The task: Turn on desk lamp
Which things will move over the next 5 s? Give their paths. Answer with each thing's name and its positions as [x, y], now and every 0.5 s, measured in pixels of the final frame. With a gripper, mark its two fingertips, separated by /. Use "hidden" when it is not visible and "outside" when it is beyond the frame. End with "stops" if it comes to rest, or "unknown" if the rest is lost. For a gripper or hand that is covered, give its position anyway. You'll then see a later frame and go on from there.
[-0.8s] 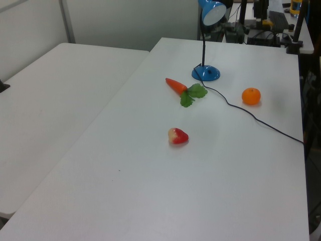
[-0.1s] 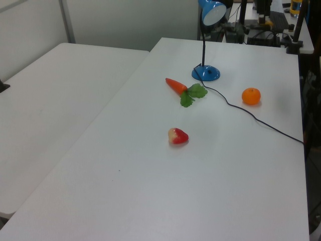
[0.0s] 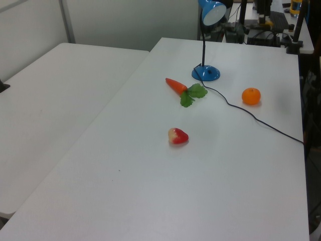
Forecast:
gripper: [268, 15]/[263, 23] [270, 16]/[265, 24] [269, 18]/[264, 25] [261, 26]/[256, 31] [242, 35]/[242, 36] [233, 46]/[233, 46] [221, 59]/[221, 59] [214, 65]/[214, 65] [210, 67]/[210, 67] [207, 67]/[207, 67] [208, 70]/[208, 70]

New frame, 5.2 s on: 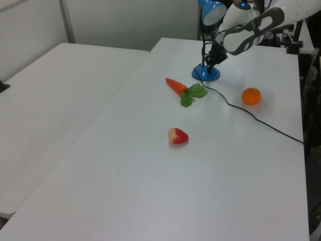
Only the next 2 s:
gripper: [209, 70]/[208, 70] [210, 69]/[209, 69] [209, 69]/[208, 69] [209, 67]/[209, 67] [216, 60]/[216, 60]

